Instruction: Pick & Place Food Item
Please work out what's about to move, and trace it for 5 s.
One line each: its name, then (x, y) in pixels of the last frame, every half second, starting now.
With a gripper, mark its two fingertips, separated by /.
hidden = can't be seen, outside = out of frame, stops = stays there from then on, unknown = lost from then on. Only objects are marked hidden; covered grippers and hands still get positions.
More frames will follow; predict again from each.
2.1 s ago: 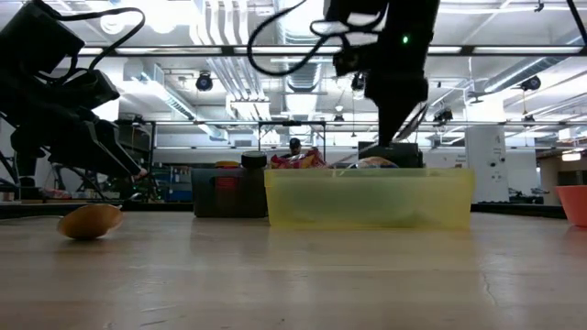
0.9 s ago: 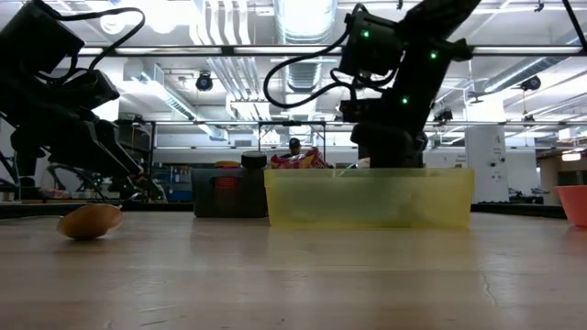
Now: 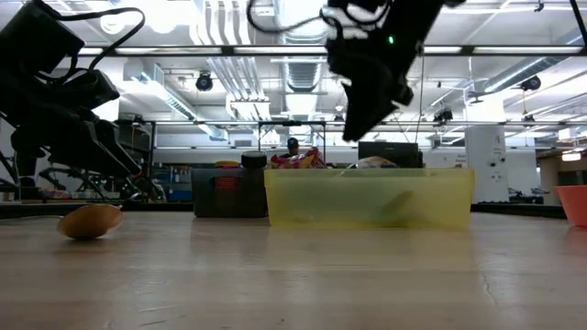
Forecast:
copper spoon with green handle: (89, 222) (89, 222) (89, 222) (89, 222) (89, 222) (89, 222) (89, 222) (89, 222) (88, 223) (84, 225) (116, 233)
robot's right gripper: (347, 141)/(354, 141) (289, 96)/(301, 102) (189, 107)/(210, 113) (106, 115)/(135, 122) (96, 145)/(127, 149) (62, 154)/(98, 160) (59, 152)/(92, 160) (72, 178)/(103, 183) (70, 201)/(100, 205) (79, 227)/(111, 226) (145, 235)/(174, 232)

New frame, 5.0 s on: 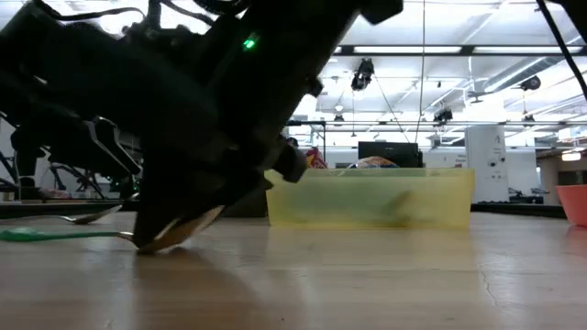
copper spoon with green handle: (116, 233) (151, 239) (151, 239) (152, 239) (153, 238) (150, 237) (161, 237) (258, 163) (340, 107) (362, 127) (369, 161)
robot's right gripper: (145, 235)/(174, 232) (162, 220)/(192, 219) (146, 206)/(178, 207) (135, 234)/(168, 232) (144, 244)/(167, 242) (147, 240)/(149, 240) (159, 231)/(159, 231) (238, 140)/(238, 140) (342, 105)/(342, 105) (377, 122)/(377, 122) (370, 165)/(370, 165)

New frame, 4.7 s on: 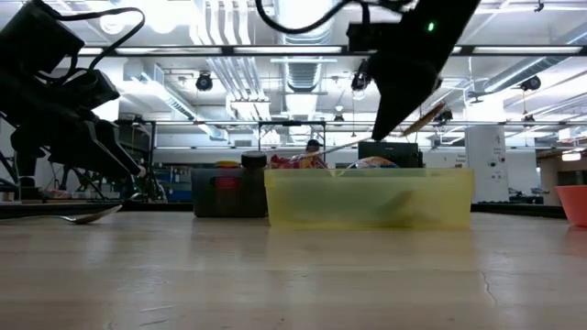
copper spoon with green handle: (371, 136) (369, 174) (369, 198) (370, 212) stops
robot's right gripper: (376, 136)/(376, 136) (366, 173)/(366, 172) (366, 177)/(367, 177) (362, 178)/(367, 176) (339, 96)/(344, 100) (382, 25)/(382, 36) (427, 41)/(424, 51) (453, 45)/(450, 53) (456, 63)/(456, 69) (465, 49)/(461, 56) (463, 55)/(460, 61)

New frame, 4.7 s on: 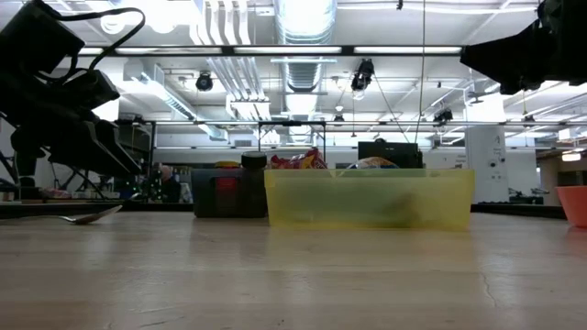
silver spoon with pale handle: (55, 217) (55, 217) (55, 217) (55, 217) (55, 217) (55, 217) (55, 217) (56, 217) (59, 217) (60, 217) (76, 200)
robot's left gripper: (139, 172)/(127, 175) (139, 172)/(127, 175) (131, 180)/(136, 163) (112, 141)/(109, 121) (69, 167)/(63, 166) (59, 193)/(49, 200) (44, 220)/(33, 229) (43, 223)/(36, 229) (43, 226)/(41, 227) (44, 226)/(44, 227) (73, 205)/(73, 205)

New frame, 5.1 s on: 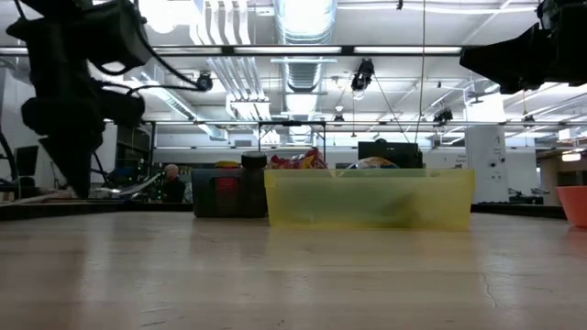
silver spoon with pale handle: (81, 195) (161, 162) (241, 128) (311, 112) (330, 160) (317, 200) (309, 217) stops
robot's left gripper: (83, 199)/(82, 199) (174, 138)/(174, 138) (258, 75)/(258, 75) (318, 108)/(319, 108) (329, 167)/(329, 167) (322, 181)/(326, 181) (323, 176)/(330, 175) (335, 113)/(340, 107) (255, 67)/(252, 59) (182, 76)/(182, 76) (159, 71)/(159, 71)

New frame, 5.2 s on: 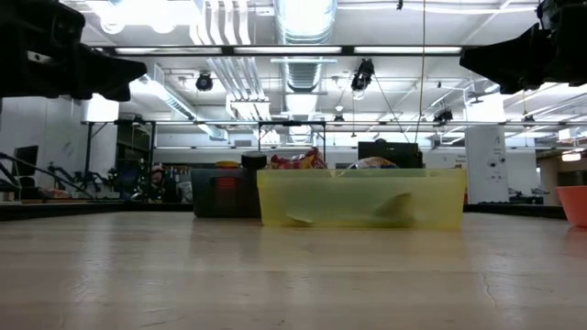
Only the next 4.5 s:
robot's left gripper: (147, 68)/(147, 68) (139, 81)/(139, 81) stops

